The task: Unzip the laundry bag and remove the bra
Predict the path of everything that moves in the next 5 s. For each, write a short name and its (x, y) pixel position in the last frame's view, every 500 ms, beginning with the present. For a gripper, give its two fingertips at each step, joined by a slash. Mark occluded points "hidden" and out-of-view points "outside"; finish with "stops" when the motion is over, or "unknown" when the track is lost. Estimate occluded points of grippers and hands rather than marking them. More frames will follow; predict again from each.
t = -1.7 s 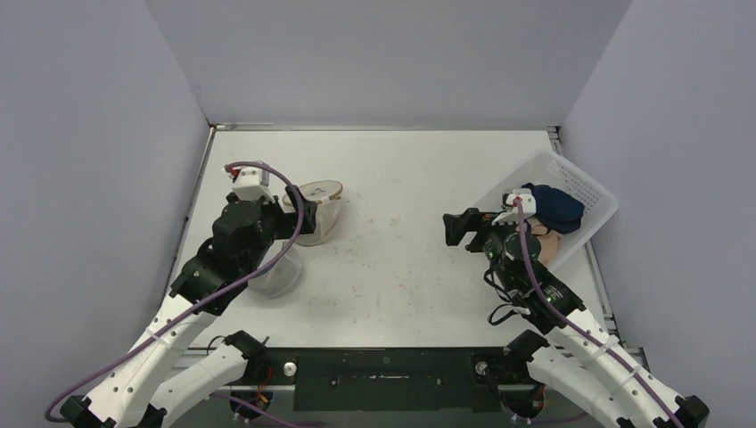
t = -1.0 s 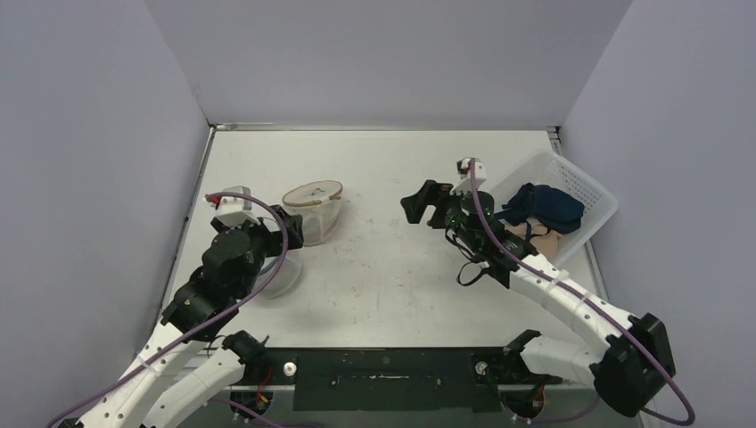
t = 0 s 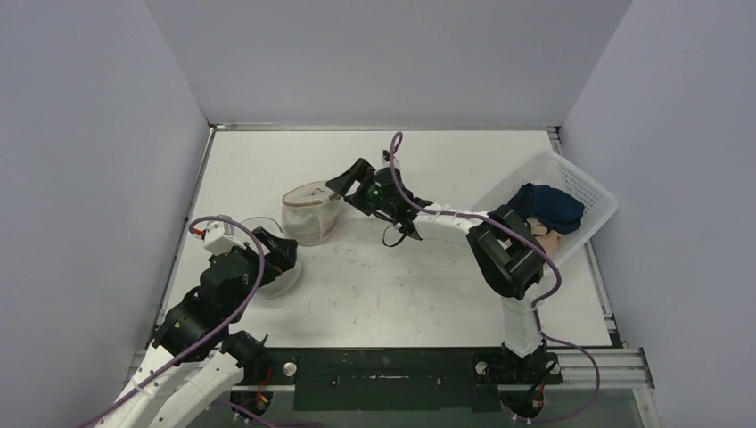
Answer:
beige-rimmed mesh laundry bag: (313, 213) (336, 217) (369, 228) (404, 247) (405, 249) (407, 249) (406, 249) (380, 248) (364, 251) (369, 257) (371, 257)
robot's left gripper: (263, 256)/(294, 241) (266, 255)/(297, 240) (319, 246)/(346, 238) (373, 281)/(398, 275) (382, 273)/(400, 263) (389, 270)/(400, 263) (394, 260)/(396, 259) (370, 251)/(372, 250) (356, 248)/(357, 248) (357, 258)/(358, 257) (360, 256)/(361, 255)
robot's right gripper: (327, 185)/(345, 198) (333, 196)/(336, 198) (400, 212)/(403, 213) (428, 248)/(429, 249) (429, 251)/(430, 253) (427, 252)/(428, 254) (418, 250)/(434, 261) (436, 250)/(465, 249) (426, 260)/(454, 249) (403, 275)/(424, 264) (380, 290)/(398, 280)

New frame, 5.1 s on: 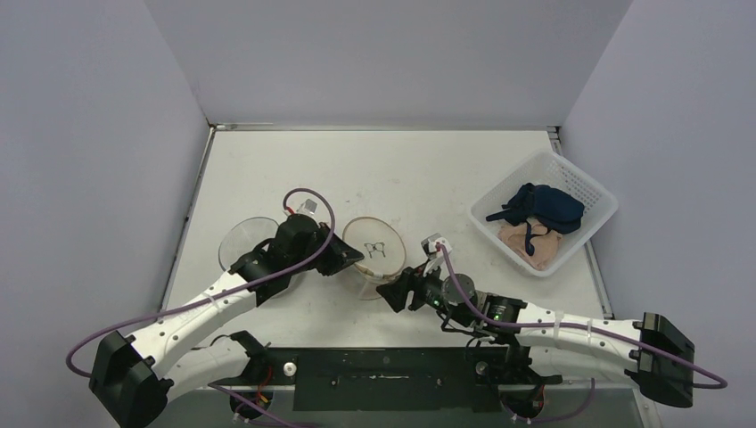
beige-rimmed mesh laundry bag: (372, 257) (374, 257) (374, 257) (375, 258) (377, 257) (386, 256) (395, 254) (399, 253) stops
robot's left gripper: (360, 256)/(361, 254) (361, 256)/(362, 255) (361, 256)/(363, 255) (362, 256)/(363, 255) (363, 256)/(364, 255) (373, 257)/(375, 256) (372, 248)/(395, 238) (356, 282)/(379, 271) (376, 273)/(387, 266) (382, 267)/(384, 266) (383, 263)/(384, 262)
robot's right gripper: (379, 286)/(396, 277) (383, 283)/(396, 276) (383, 282)/(391, 278) (387, 279)/(390, 278) (397, 279)/(399, 278) (411, 284)/(414, 283) (410, 285)/(413, 284) (400, 285)/(403, 285) (395, 288)/(397, 287) (395, 289)/(397, 288) (414, 286)/(417, 285)

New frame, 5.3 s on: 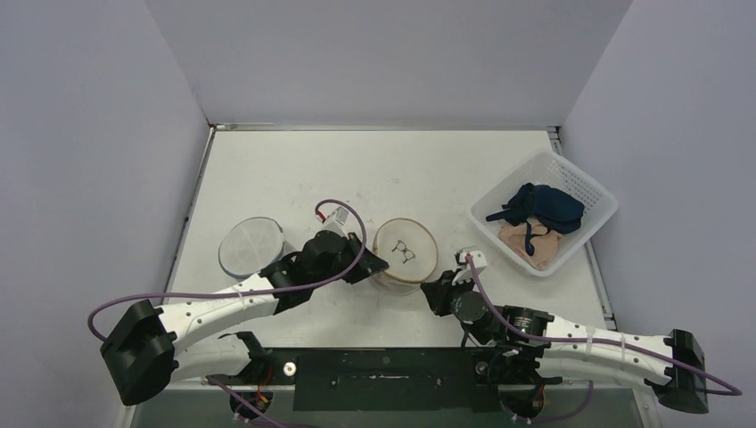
robot's left gripper: (384, 264)/(386, 263) (401, 243)/(403, 242) (368, 262)/(391, 255) (372, 281)/(388, 275) (380, 273)/(385, 271) (381, 266)/(382, 265) (391, 252)/(393, 251) (377, 261)/(393, 258) (370, 276)/(390, 270) (381, 274)/(388, 271) (384, 271)/(386, 271)
robot's right gripper: (423, 285)/(426, 284) (413, 289)/(416, 288) (398, 290)/(401, 289) (388, 291)/(391, 290) (389, 289)/(392, 288) (408, 290)/(411, 289) (416, 289)/(419, 288) (402, 291)/(405, 289) (393, 291)/(396, 290) (392, 292)/(395, 291) (403, 291)/(406, 290)

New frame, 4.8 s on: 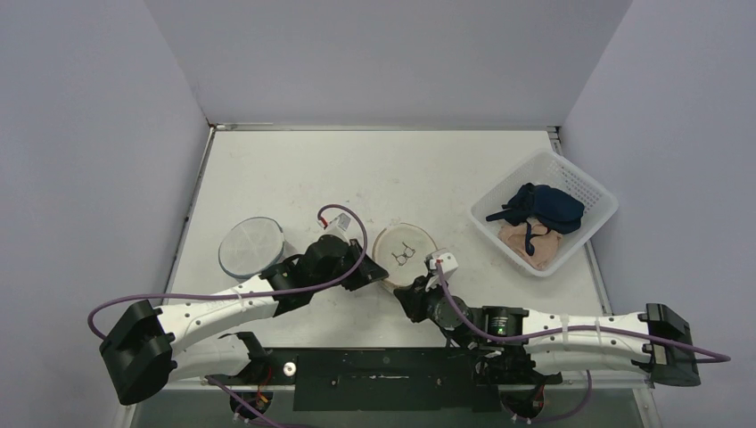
robot's left gripper: (383, 273)/(386, 272) (383, 271)/(385, 270) (396, 247)/(399, 246) (358, 272)/(382, 266) (374, 277)/(389, 272) (386, 272)/(388, 271) (386, 270)/(388, 269) (403, 244)/(405, 243) (380, 263)/(400, 258) (363, 279)/(385, 271) (382, 267)/(390, 263)
robot's right gripper: (396, 290)/(399, 289) (417, 293)/(420, 292) (410, 291)/(413, 290) (395, 292)/(398, 291) (389, 293)/(392, 291) (390, 291)/(393, 290) (408, 289)/(411, 288) (412, 285)/(415, 283) (397, 286)/(400, 285) (389, 288)/(392, 286) (387, 289)/(390, 288)

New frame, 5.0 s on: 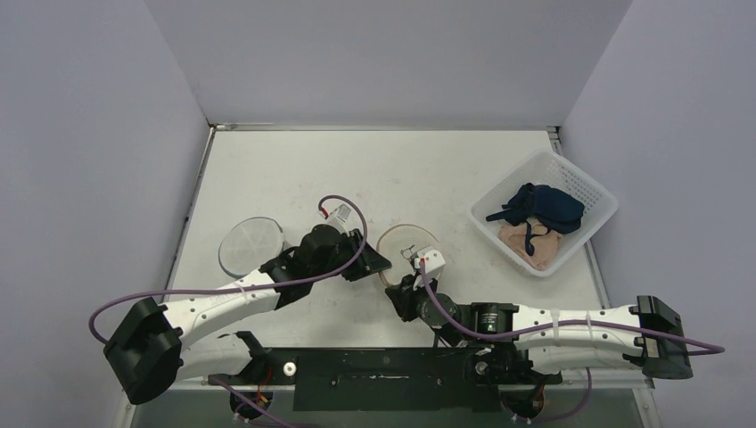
robot's left gripper: (384, 265)/(389, 263) (381, 258)/(383, 257) (390, 247)/(392, 246) (353, 265)/(376, 255) (376, 275)/(396, 268) (384, 268)/(387, 267) (381, 261)/(383, 261) (369, 260)/(386, 253) (368, 277)/(391, 267) (377, 270)/(383, 268) (379, 266)/(381, 265)
robot's right gripper: (387, 289)/(390, 288) (402, 290)/(405, 289) (414, 290)/(417, 289) (396, 288)/(399, 286) (390, 289)/(393, 288) (392, 289)/(395, 287) (408, 287)/(411, 286) (417, 288)/(420, 287) (402, 287)/(405, 286) (399, 287)/(402, 285) (405, 288)/(408, 287)

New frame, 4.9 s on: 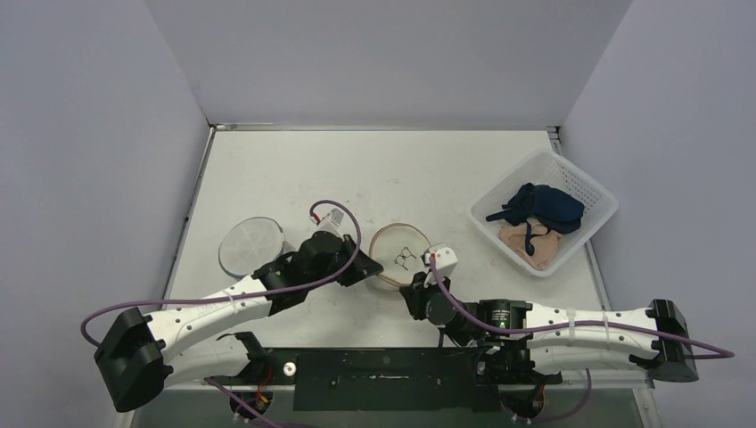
beige-rimmed mesh laundry bag: (399, 260) (400, 260) (393, 257) (387, 253) (381, 251) (379, 252) (378, 253) (368, 266) (365, 286) (376, 288) (376, 287)
robot's left gripper: (379, 267)/(380, 266) (379, 265)/(381, 264) (371, 262)/(372, 261) (369, 261)/(370, 261) (370, 257)/(371, 256) (371, 262)/(373, 261) (333, 256)/(354, 249) (289, 247)/(314, 246) (307, 259)/(335, 263) (329, 291)/(356, 292) (334, 288)/(350, 287)
robot's right gripper: (402, 288)/(405, 287) (410, 289)/(413, 288) (400, 280)/(424, 281) (401, 261)/(417, 274) (395, 255)/(405, 270) (397, 259)/(399, 261) (395, 245)/(399, 245) (358, 254)/(362, 250) (392, 276)/(395, 274) (403, 281)/(413, 273) (402, 285)/(421, 273)

